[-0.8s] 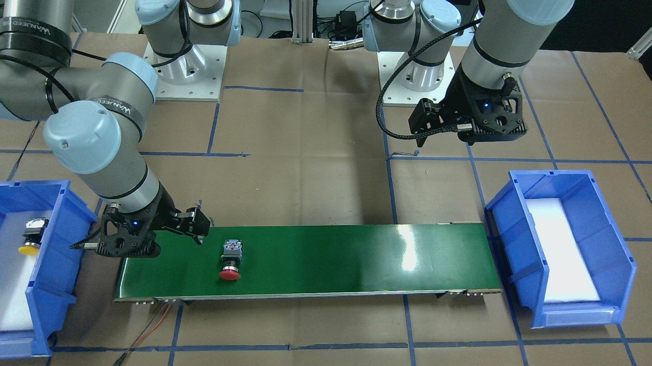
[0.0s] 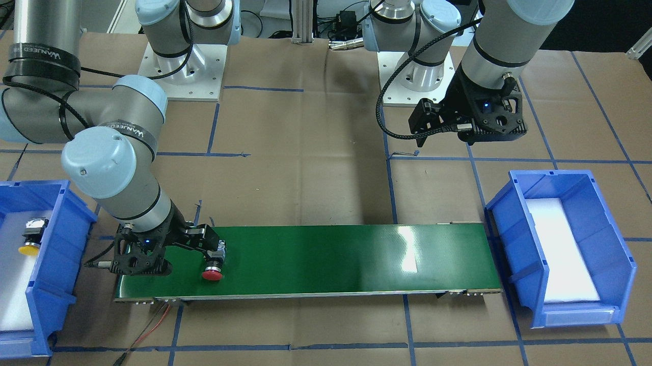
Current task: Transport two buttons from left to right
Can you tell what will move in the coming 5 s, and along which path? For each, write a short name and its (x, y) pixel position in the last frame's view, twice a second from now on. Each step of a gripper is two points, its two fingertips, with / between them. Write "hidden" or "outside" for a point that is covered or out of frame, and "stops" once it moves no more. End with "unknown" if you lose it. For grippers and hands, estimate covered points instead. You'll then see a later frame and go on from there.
red push button: (214, 261) (204, 261) (194, 261) (186, 263) (131, 249) (86, 236) hidden hidden (8, 289) (12, 288) (18, 287)
robot's right gripper: (208, 254)/(165, 253) (213, 257)/(171, 257) (215, 254)/(175, 253) (204, 255)/(183, 255) (173, 245)/(153, 244) (48, 224)/(23, 225) outside (4, 274)/outside (14, 280)/outside (27, 277)/(7, 281) (29, 278)/(0, 283)

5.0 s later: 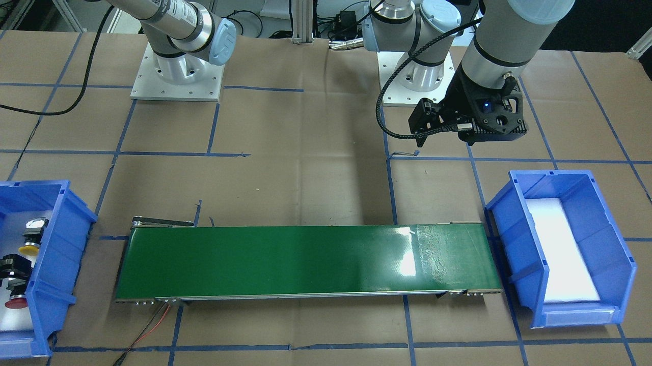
robot's right gripper: (28, 278)/(3, 283) (18, 272)/outside outside (76, 162)/(16, 165) (174, 98)/(122, 100) (181, 94)/(130, 96) (179, 103)/(126, 105) (199, 104)/(146, 106) stops

